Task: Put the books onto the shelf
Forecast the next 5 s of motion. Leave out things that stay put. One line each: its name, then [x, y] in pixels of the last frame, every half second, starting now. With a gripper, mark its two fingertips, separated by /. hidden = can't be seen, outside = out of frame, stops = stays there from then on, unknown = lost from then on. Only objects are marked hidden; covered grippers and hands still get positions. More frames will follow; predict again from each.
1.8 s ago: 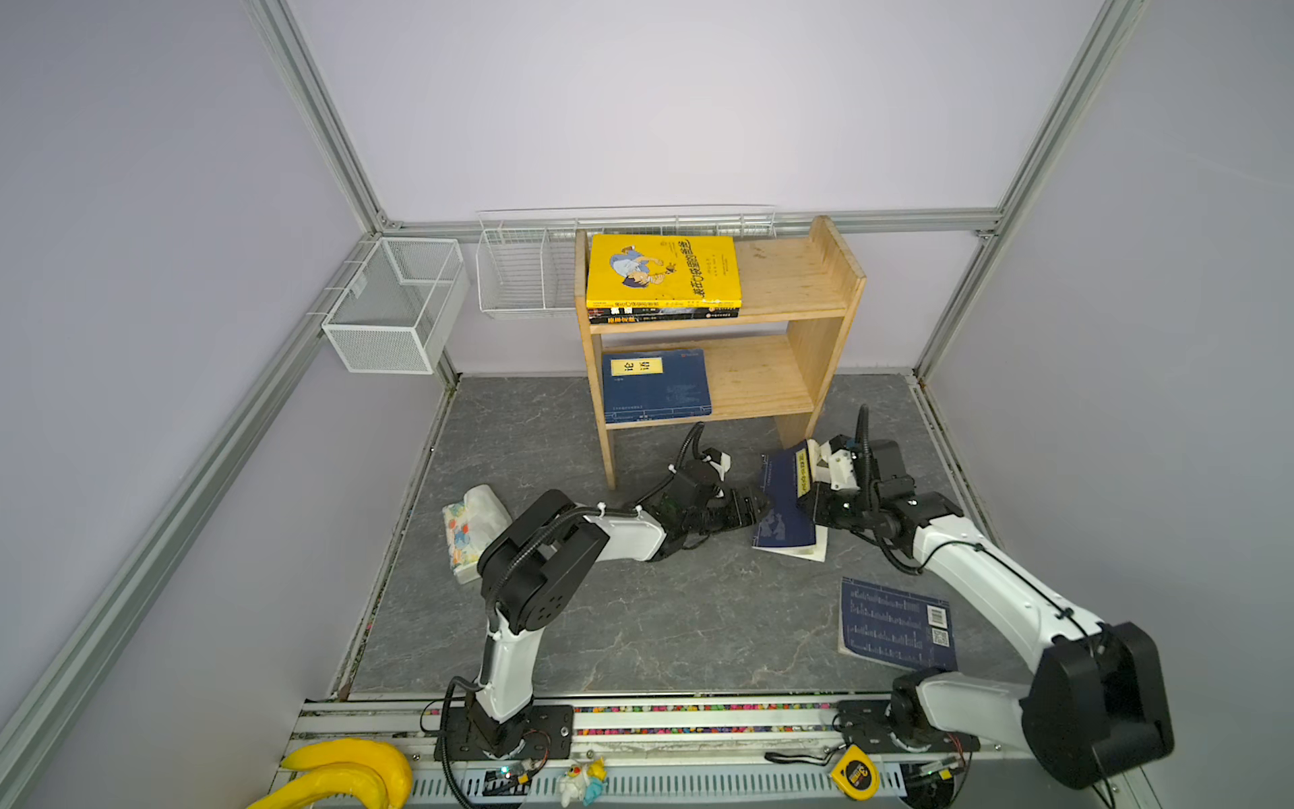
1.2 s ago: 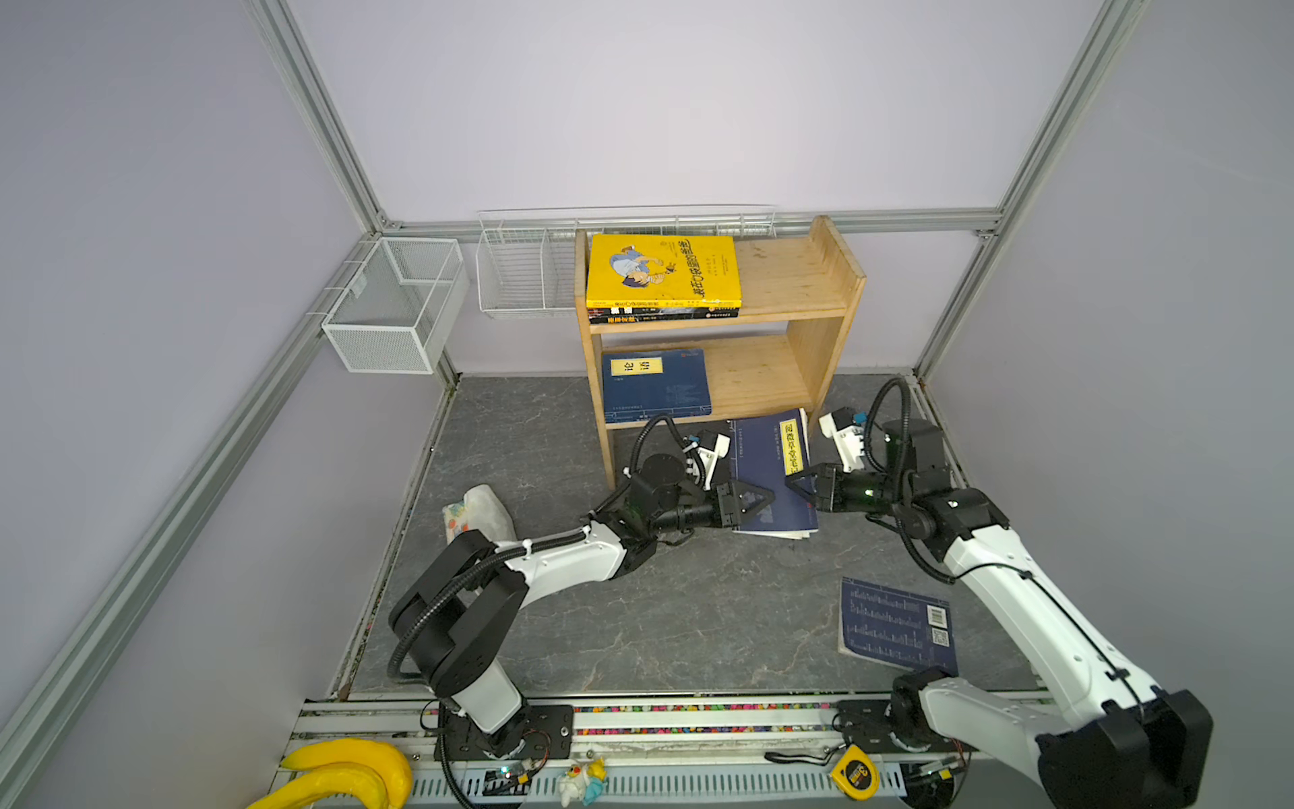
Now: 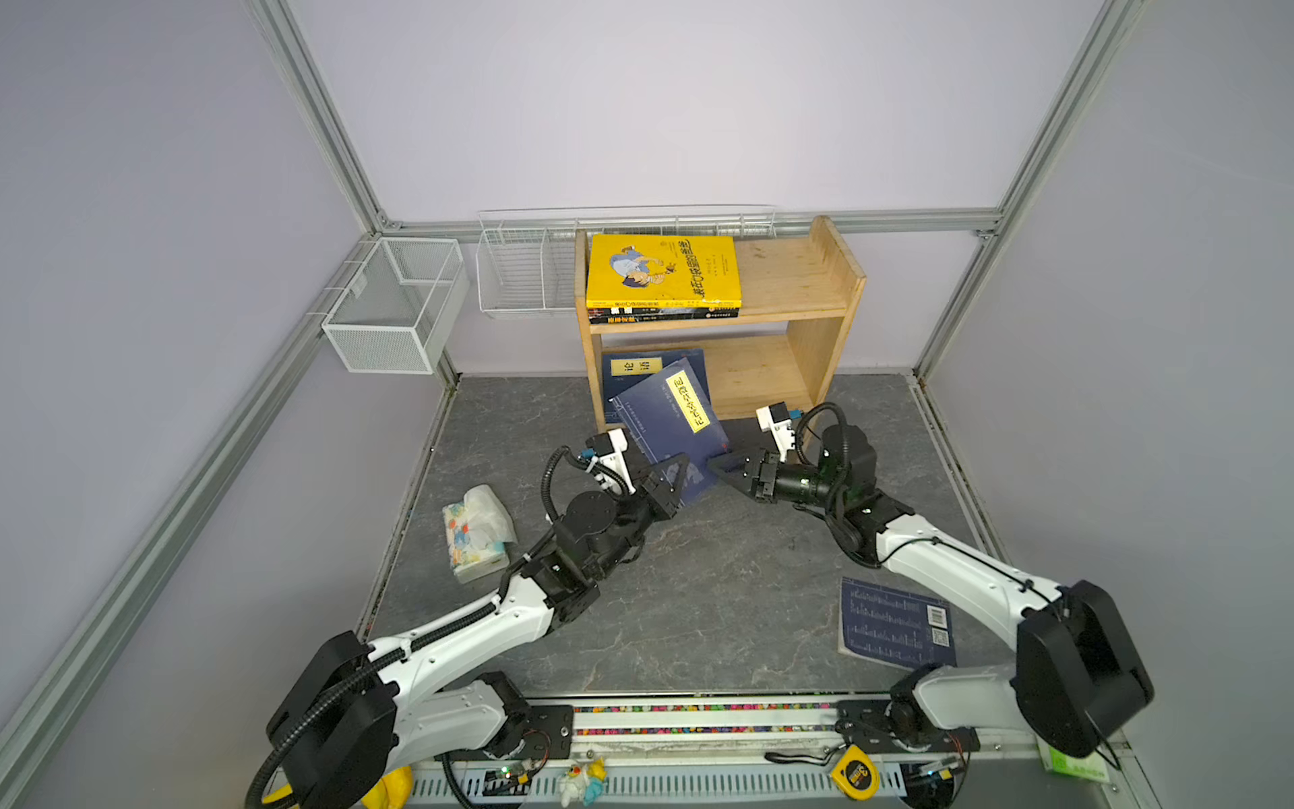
dark blue book with long title: [671, 429] [661, 417] [669, 421] [671, 417] [668, 413] [656, 400] [653, 394] [662, 390] [668, 385] [661, 381] [655, 378]
robot's left gripper: [681, 458]/[684, 457] [673, 443]/[676, 441] [636, 444]/[661, 430] [639, 434]/[662, 423] [647, 429]/[650, 427] [638, 421]/[639, 419] [635, 418]/[637, 416] [612, 423]/[632, 401] [534, 445]/[569, 420] [528, 464]/[566, 438] [531, 465]/[570, 438]
robot's right gripper: [707, 463]/[717, 472] [694, 443]/[693, 447] [706, 433]/[706, 434] [715, 426]/[713, 428] [716, 424]/[714, 432] [688, 448]/[689, 457] [689, 434]/[688, 437] [702, 412]/[704, 414] [703, 407]/[705, 409] [693, 391]/[695, 392] [691, 396]/[693, 397]

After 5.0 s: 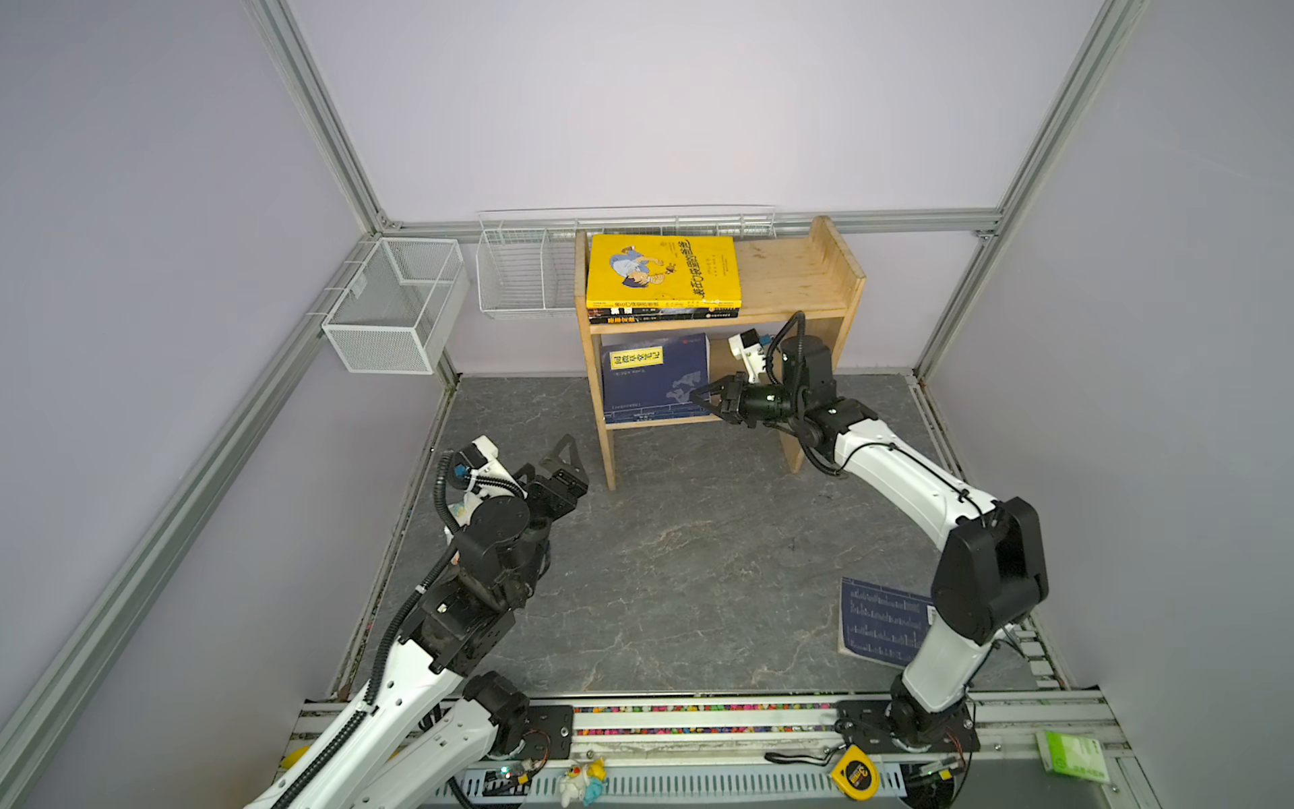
robot's left gripper: [531, 465]/[569, 438] [536, 466]/[575, 439] [550, 467]/[596, 439] [571, 438]/[614, 413] [581, 426]/[623, 403] [584, 428]/[626, 405] [581, 430]/[620, 404] [582, 431]/[619, 404] [589, 428]/[629, 407] [602, 447]/[638, 438] [674, 510]/[715, 512]
robot's right gripper: [691, 396]/[693, 397] [690, 394]/[692, 395] [689, 391]/[691, 393] [690, 393]/[692, 394] [690, 392]/[692, 393] [690, 392]/[693, 393] [690, 393]/[700, 398] [701, 388]/[719, 392] [708, 395]/[728, 396] [756, 448]/[798, 451] [887, 537]/[929, 568]

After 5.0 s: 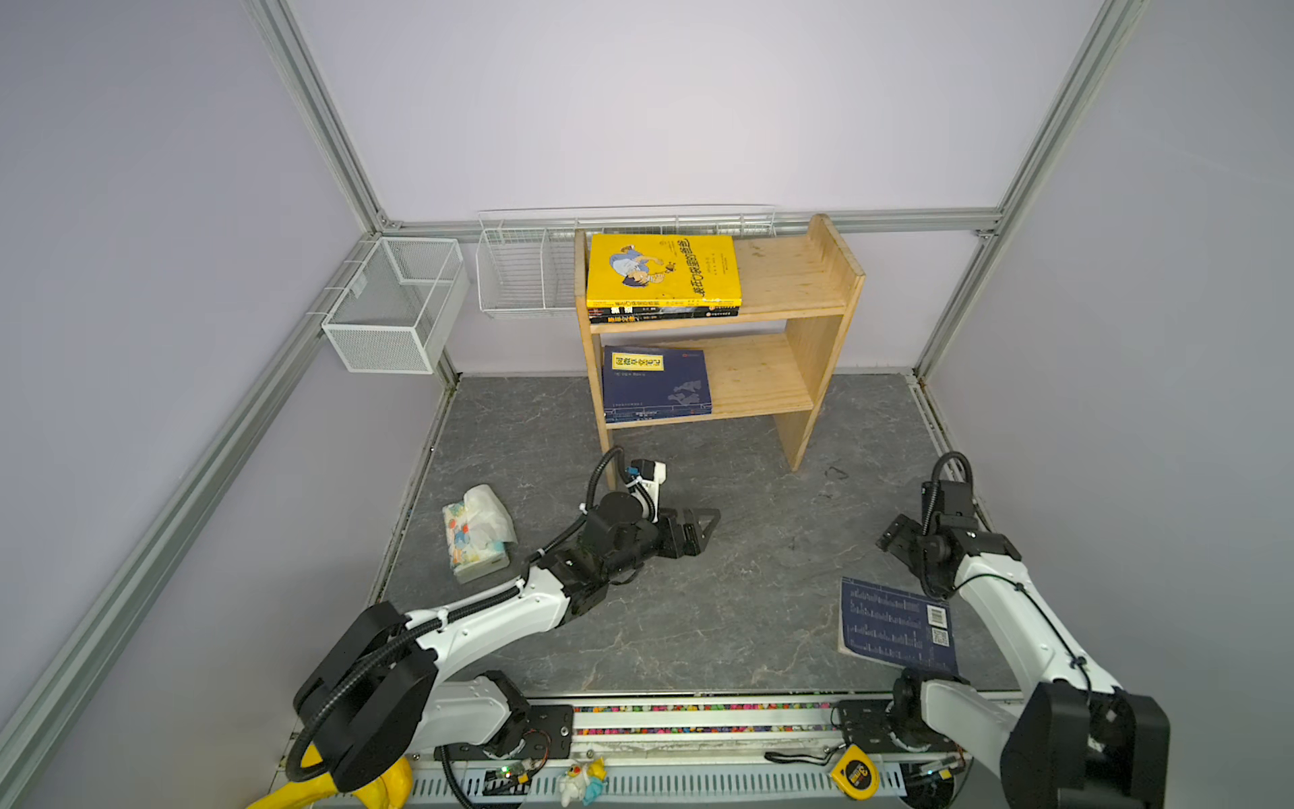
dark blue book with short title: [898, 625] [898, 625] [896, 625] [871, 621] [861, 619] [810, 599] [775, 583] [771, 580] [760, 583] stops
robot's left gripper: [677, 512]/[717, 515] [716, 509]/[757, 516] [794, 550]/[840, 571] [802, 580]/[845, 606] [803, 603]/[844, 624] [763, 563]/[804, 570] [713, 559]/[757, 564] [722, 556]/[760, 557] [718, 547]/[752, 546] [716, 540]/[750, 538] [718, 537]/[750, 534]
robot's right gripper: [892, 542]/[934, 575] [919, 580]/[953, 624] [927, 590]/[955, 637] [902, 574]/[926, 619] [888, 570]/[913, 615] [831, 560]/[863, 597] [785, 548]/[825, 574] [779, 561]/[823, 573] [793, 576]/[811, 581] [796, 586]/[805, 589] [793, 582]/[805, 593]

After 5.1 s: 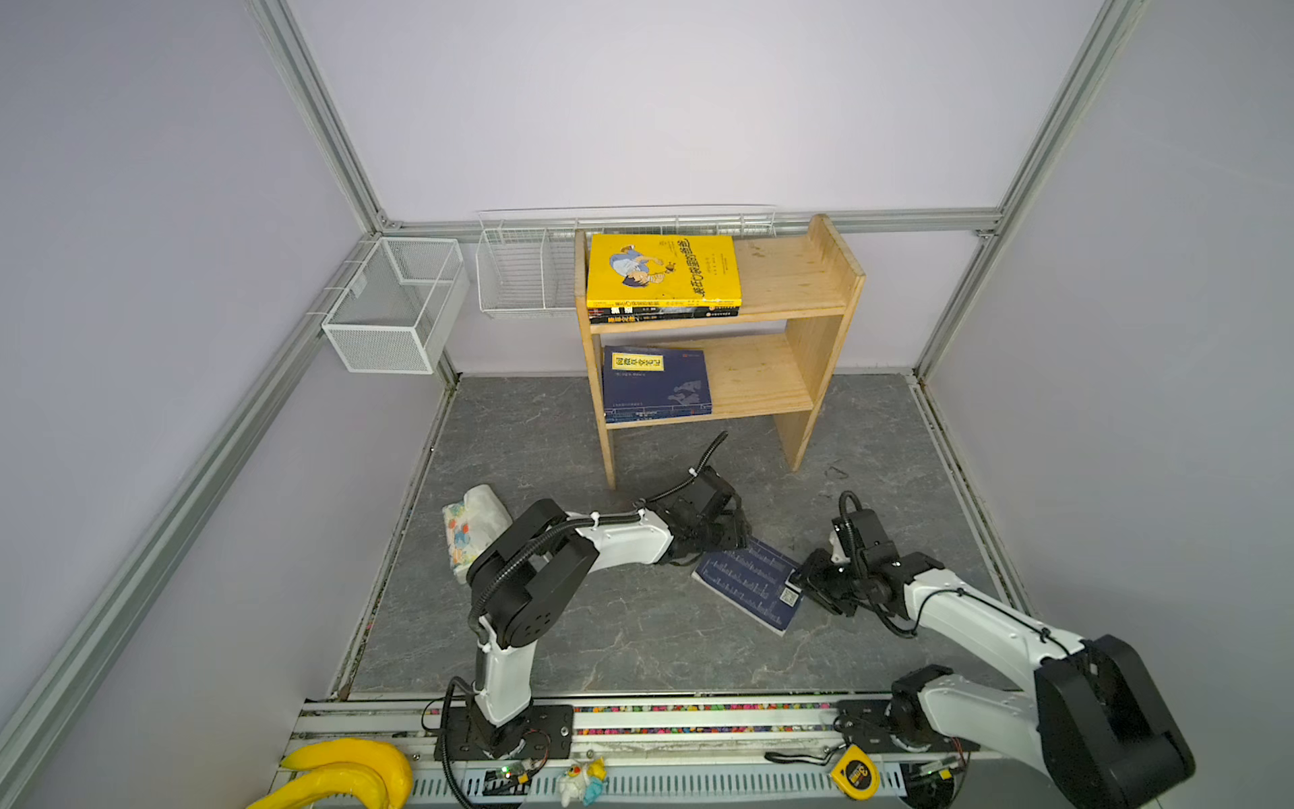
dark blue book with short title: [752, 582] [754, 590] [757, 595] [764, 588] [773, 576] [774, 571] [775, 573] [777, 575] [778, 576] [790, 555] [807, 507]
robot's right gripper: [790, 579]/[807, 593] [777, 588]/[806, 611] [784, 597]/[813, 626] [786, 545]/[822, 567] [797, 580]/[838, 598] [797, 594]/[817, 606] [812, 587]/[827, 598] [810, 585]/[824, 594] [818, 595]/[828, 602] [826, 578]/[828, 579] [819, 511]/[822, 511]

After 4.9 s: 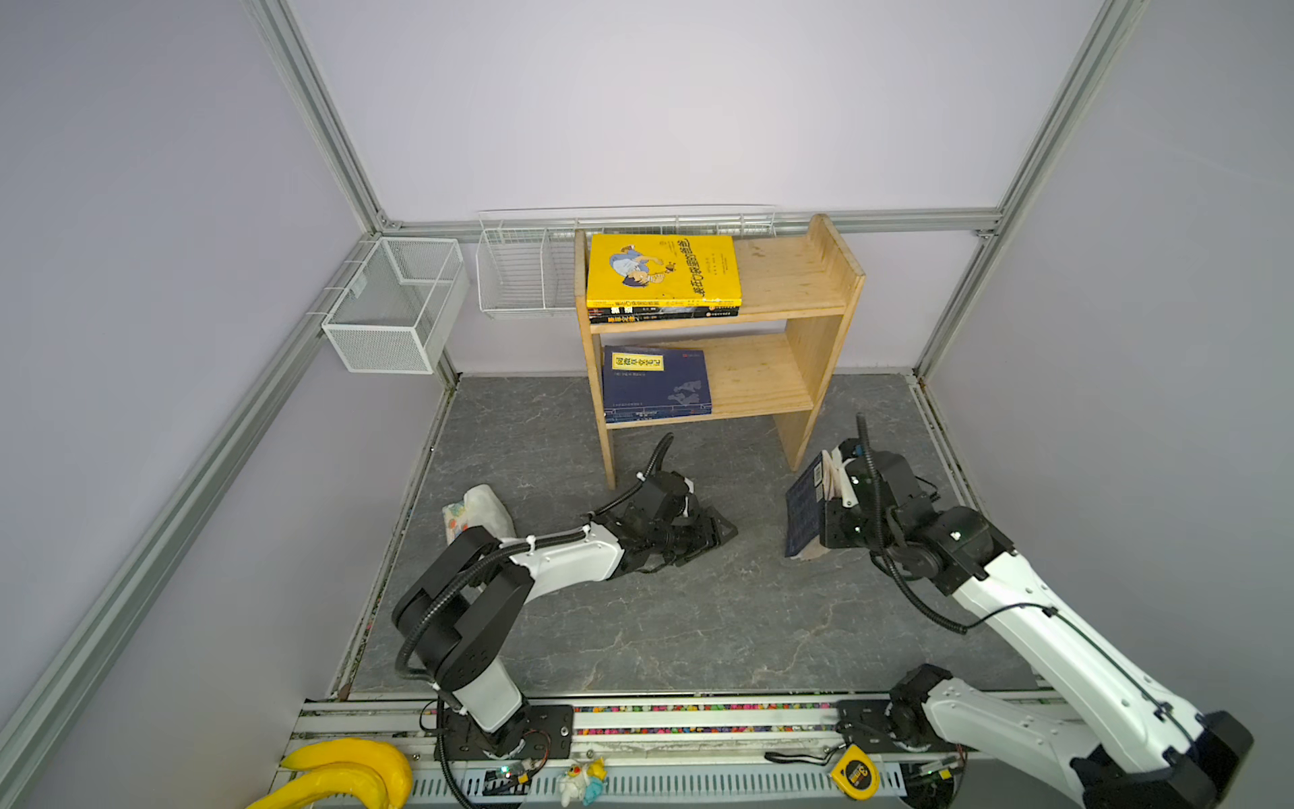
dark blue book with short title: [815, 506] [758, 518] [724, 522] [706, 538] [706, 534] [685, 520] [663, 491] [584, 360] [582, 311] [615, 318] [625, 311]
robot's left gripper: [709, 547]/[736, 533] [665, 565]/[686, 543] [655, 531]/[668, 499] [668, 539]/[675, 505] [672, 538]/[672, 535] [659, 515]/[661, 512] [624, 494]/[627, 494] [546, 397]/[549, 398] [554, 357]/[555, 358] [586, 358]/[586, 358] [592, 353]/[602, 353]
robot's right gripper: [824, 512]/[826, 512] [753, 533]/[755, 532] [722, 545]/[724, 543] [701, 566]/[703, 563] [694, 571]/[701, 555] [711, 533]/[755, 500] [744, 453]/[780, 446] [700, 461]/[711, 436] [634, 431]/[634, 405] [628, 388]/[623, 374] [636, 369]/[635, 368]

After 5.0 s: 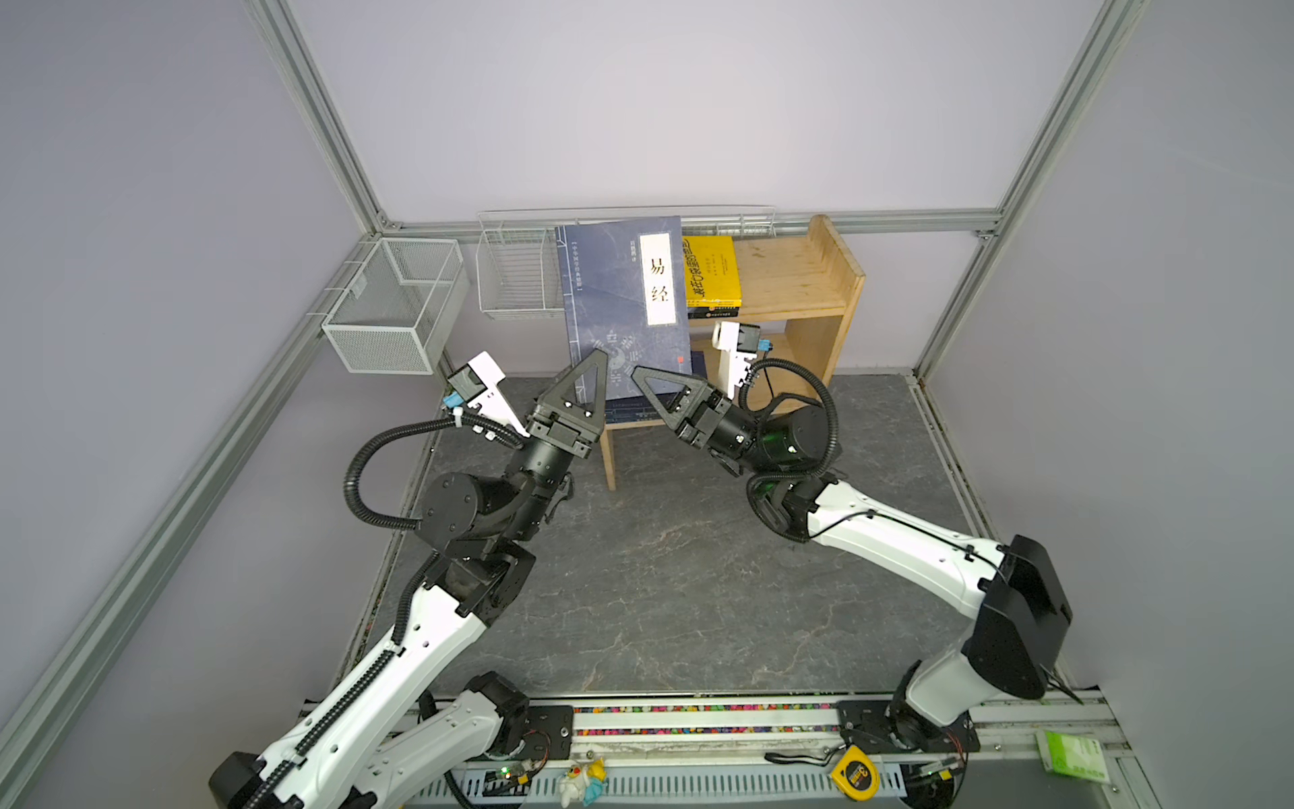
dark blue book with short title: [625, 311] [693, 348] [716, 380] [693, 376] [665, 349] [636, 322] [623, 305] [690, 343] [723, 390] [701, 411] [681, 386]
robot's left gripper: [592, 353]/[602, 353] [575, 352]/[617, 358] [636, 372]/[657, 384] [648, 370]/[650, 371] [571, 350]/[572, 349] [565, 335]/[565, 335] [585, 334]/[585, 333] [582, 345]/[592, 340] [496, 405]/[527, 395] [538, 428]/[582, 412] [549, 427]/[595, 412]
robot's right gripper: [636, 369]/[635, 368] [716, 402]/[716, 400] [752, 437]/[750, 435] [734, 428]/[732, 425] [737, 415]/[739, 398] [694, 393]/[698, 382] [674, 370]/[674, 368] [704, 379]/[704, 379] [778, 445]/[779, 445] [739, 451]/[740, 452] [714, 413]/[715, 414]

